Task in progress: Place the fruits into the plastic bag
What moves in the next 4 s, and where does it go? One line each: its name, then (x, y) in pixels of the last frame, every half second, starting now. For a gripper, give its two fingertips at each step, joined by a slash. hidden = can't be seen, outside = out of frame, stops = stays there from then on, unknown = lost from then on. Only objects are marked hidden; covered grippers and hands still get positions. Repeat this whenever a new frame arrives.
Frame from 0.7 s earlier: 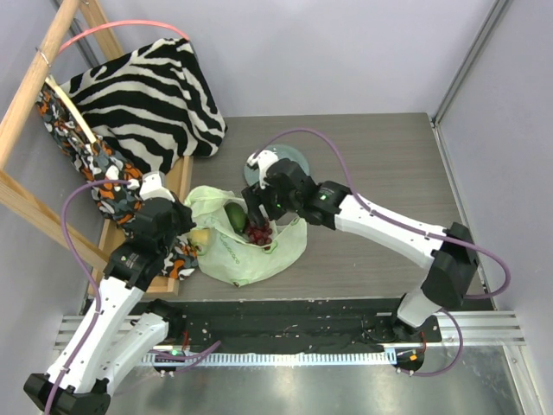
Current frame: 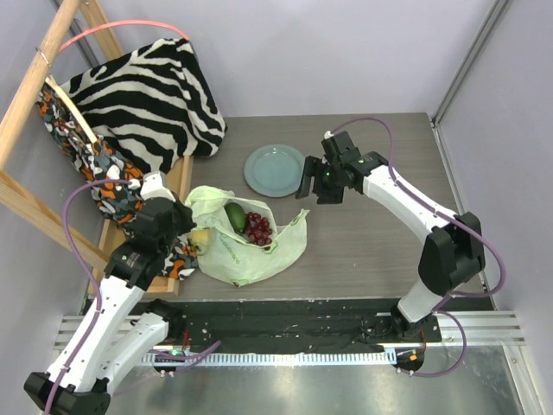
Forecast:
light green avocado-print plastic bag: (246, 238) (246, 238) (249, 233) (259, 218) (273, 204) (282, 193) stops
yellow fruit: (200, 238) (200, 238) (201, 237) (217, 236) (232, 237) hidden hidden hidden hidden
robot's left gripper: (188, 209)/(188, 209) (188, 209)/(188, 209) (188, 209)/(188, 209) (195, 197)/(195, 197) (203, 151)/(203, 151) (218, 164)/(219, 164) (210, 167)/(226, 166) (187, 162)/(218, 161) (175, 164)/(207, 161)
robot's right gripper: (298, 197)/(319, 202) (296, 213)/(310, 217) (303, 194)/(303, 194) (320, 159)/(320, 159) (346, 106)/(346, 106) (358, 135)/(358, 135) (352, 135)/(369, 136) (349, 122)/(381, 124) (357, 142)/(388, 145)

